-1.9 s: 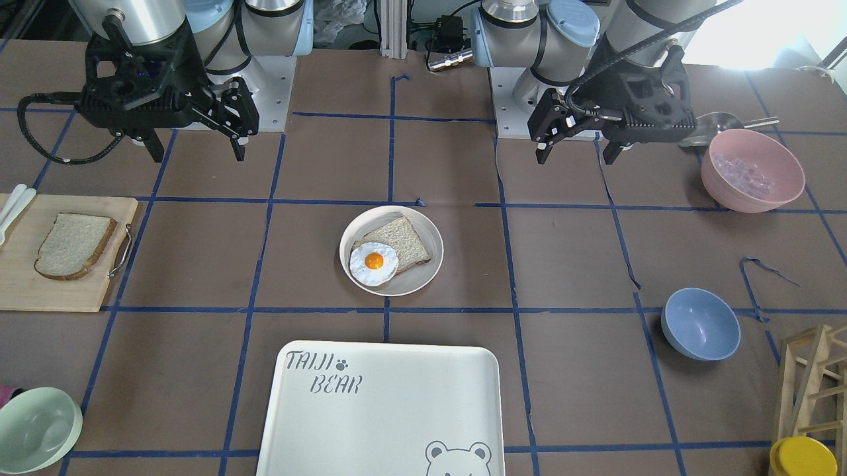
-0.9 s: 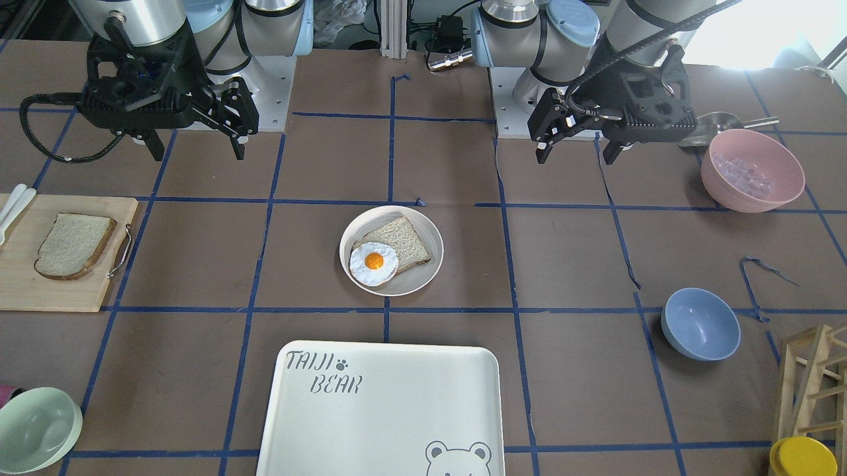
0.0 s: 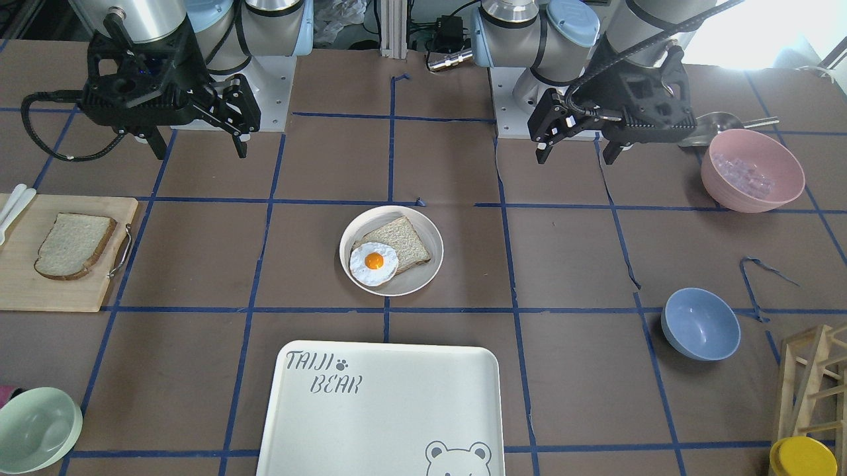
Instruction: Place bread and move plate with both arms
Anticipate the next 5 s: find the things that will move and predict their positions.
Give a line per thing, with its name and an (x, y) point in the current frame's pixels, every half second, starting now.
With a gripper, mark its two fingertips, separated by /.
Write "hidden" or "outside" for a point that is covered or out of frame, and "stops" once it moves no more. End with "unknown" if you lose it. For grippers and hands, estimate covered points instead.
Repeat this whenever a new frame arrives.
robot's right gripper: (240, 152)/(167, 153) (238, 151)/(165, 152) (237, 151)/(164, 152) (238, 151)/(165, 152) (238, 151)/(165, 152) (238, 152)/(165, 152) (238, 152)/(165, 153) (233, 154)/(160, 155) (180, 168)/(107, 170) (87, 208)/(25, 215) (56, 213)/(7, 218)

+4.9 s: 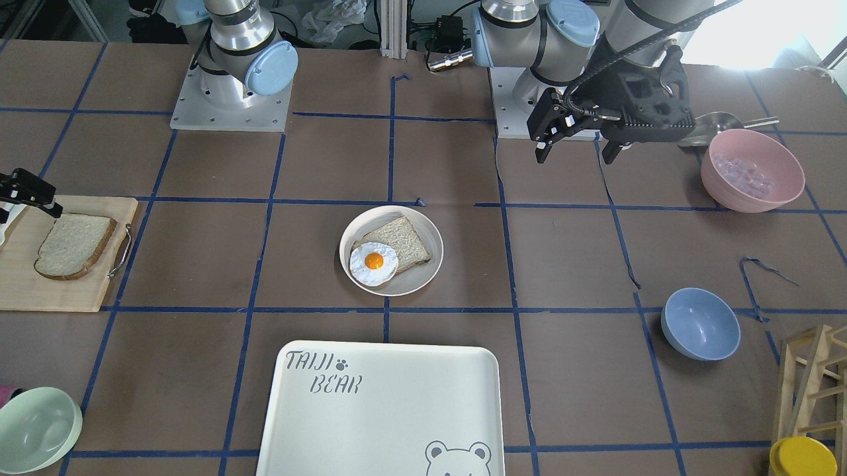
bread slice with brown crust: (74, 245) (74, 245) (74, 245) (75, 245) (78, 245) (81, 246) (76, 245) (64, 243) (67, 241) (138, 244) (208, 248)
robot's right gripper: (58, 213)/(9, 218) (59, 225)/(15, 229) (75, 236)/(36, 239) (75, 239)/(47, 241) (64, 241)/(59, 241) (59, 240)/(55, 240) (52, 236)/(52, 236) (46, 234)/(45, 234) (20, 225)/(20, 225) (1, 214)/(0, 214) (95, 230)/(94, 230)

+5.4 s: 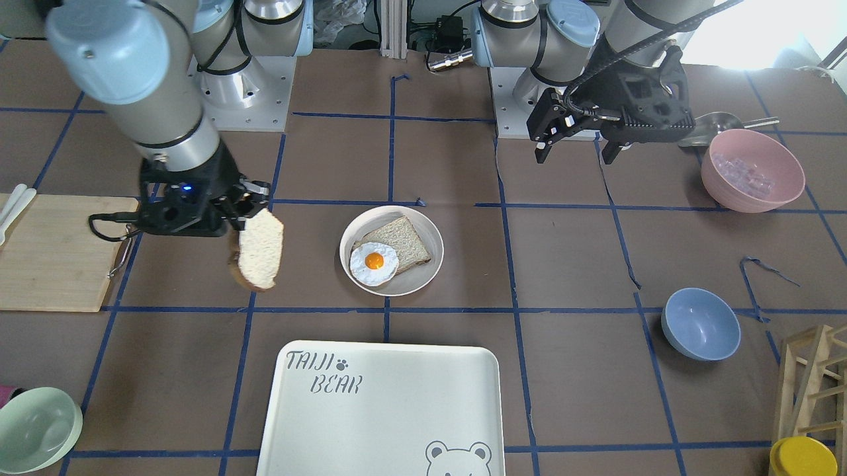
bread slice with brown crust: (258, 250) (320, 249) (383, 248) (395, 247) (383, 247) stops
robot's left gripper: (603, 159)/(541, 158) (603, 159)/(541, 158) (603, 159)/(541, 158) (603, 159)/(541, 158) (603, 159)/(541, 158) (602, 159)/(540, 159) (596, 170)/(536, 170) (553, 205)/(501, 212) (486, 225)/(441, 234) (462, 229)/(421, 238) (452, 232)/(423, 238)
robot's right gripper: (238, 223)/(237, 223) (369, 210)/(369, 210) (392, 223)/(391, 223) (387, 226)/(385, 226) (387, 235)/(349, 234) (342, 232)/(280, 233) (270, 191)/(197, 199) (272, 153)/(200, 157) (247, 156)/(175, 160) (236, 155)/(163, 159) (235, 155)/(162, 159)

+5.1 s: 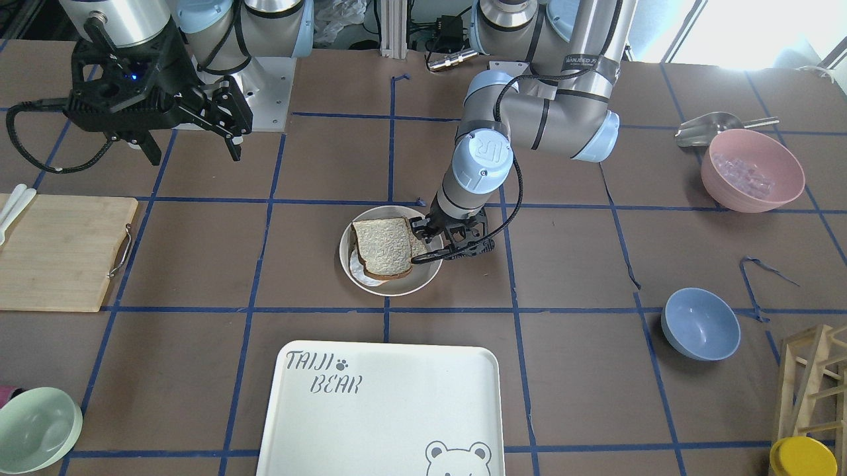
bread slice with brown crust: (383, 247) (380, 253) (377, 259) (370, 289) (367, 341) (363, 394) (364, 407) stops
round white plate: (392, 250) (390, 255) (388, 260) (385, 292) (383, 345) (382, 398) (381, 409) stops
fried egg: (375, 263) (372, 269) (369, 275) (361, 310) (358, 365) (355, 420) (356, 432) stops
pale bread slice: (396, 245) (394, 250) (393, 255) (391, 284) (389, 336) (387, 387) (387, 399) stops
robot's left gripper: (450, 233)/(425, 238) (440, 236)/(437, 237) (438, 243)/(436, 244) (439, 273)/(436, 273) (440, 330)/(438, 330) (435, 378)/(433, 379) (436, 384)/(433, 385) (453, 372)/(430, 378) (481, 291)/(430, 301) (519, 183)/(462, 189) (568, 150)/(506, 151)

